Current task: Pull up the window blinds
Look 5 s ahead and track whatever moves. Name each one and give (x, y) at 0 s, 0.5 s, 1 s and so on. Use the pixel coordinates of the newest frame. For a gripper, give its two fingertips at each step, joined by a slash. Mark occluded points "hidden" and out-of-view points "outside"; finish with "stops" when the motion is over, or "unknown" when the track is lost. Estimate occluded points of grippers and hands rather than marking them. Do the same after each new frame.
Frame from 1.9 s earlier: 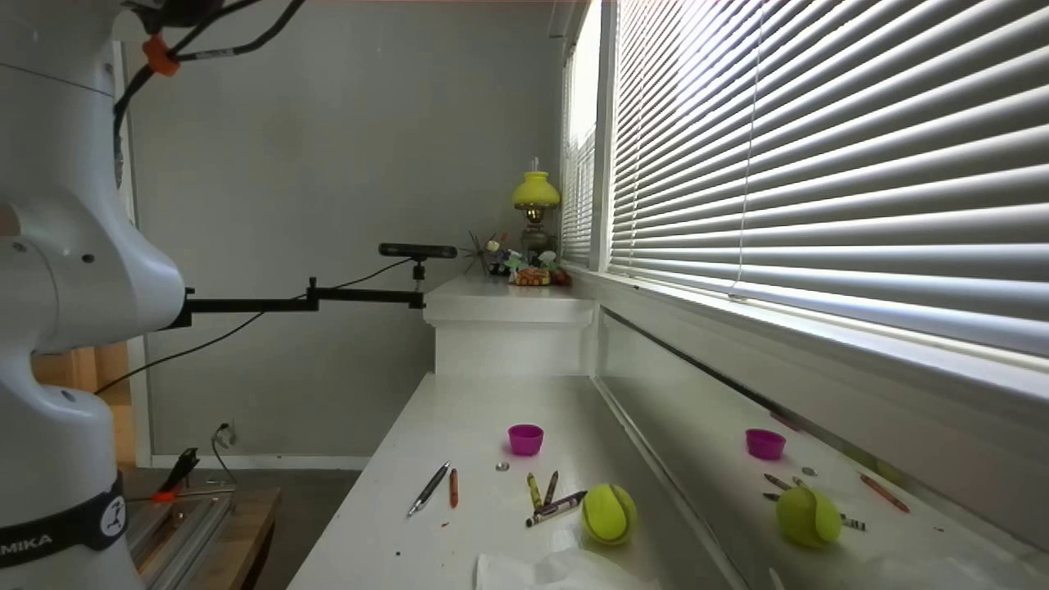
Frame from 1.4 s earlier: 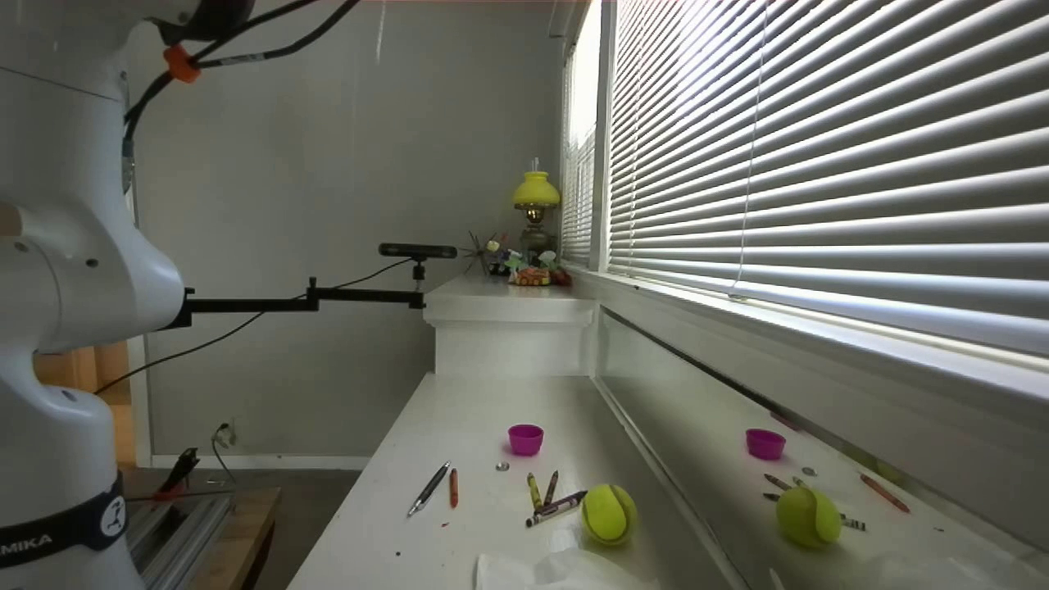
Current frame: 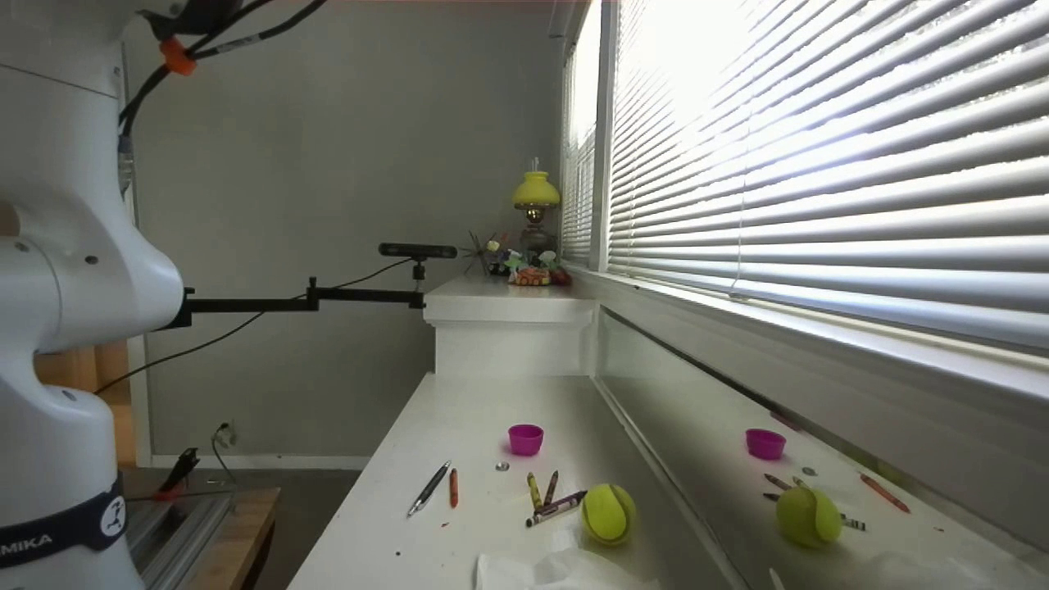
white window blinds: (828, 156) (828, 152) (828, 151) (826, 122) (774, 80) (707, 58) (671, 48) (653, 39) (647, 36) stops
gripper: outside outside outside outside outside outside outside outside (1005, 234)/(1000, 236) (1007, 268)/(1001, 270) (882, 475)/(810, 449)

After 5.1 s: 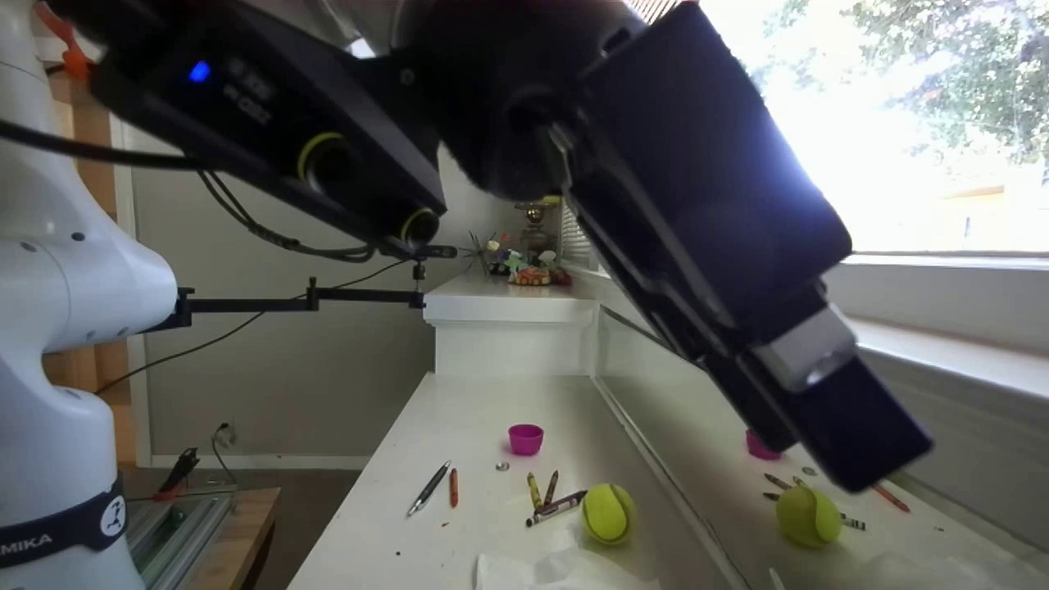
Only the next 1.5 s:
gripper: (885, 466)/(803, 440) (836, 191)/(737, 263) outside/(615, 87) outside/(566, 27)

